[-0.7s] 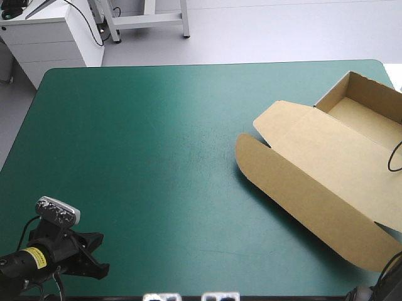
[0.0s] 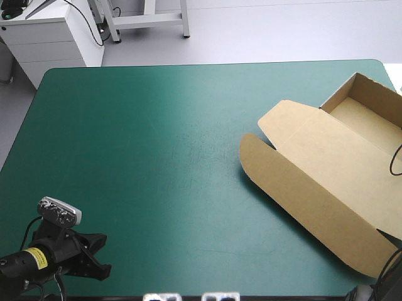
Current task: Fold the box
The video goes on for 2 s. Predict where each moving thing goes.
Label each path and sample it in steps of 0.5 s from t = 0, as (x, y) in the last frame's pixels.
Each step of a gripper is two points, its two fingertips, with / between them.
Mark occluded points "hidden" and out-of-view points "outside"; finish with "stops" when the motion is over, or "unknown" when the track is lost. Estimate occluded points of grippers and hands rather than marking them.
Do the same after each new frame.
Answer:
left gripper: (106, 236)/(111, 267) (99, 228)/(108, 262) (91, 242)/(100, 282) (87, 250)/(96, 294) (93, 253)/(98, 299)
right gripper: outside outside (325, 198)/(337, 177) (318, 255)/(331, 227) (313, 280)/(330, 248)

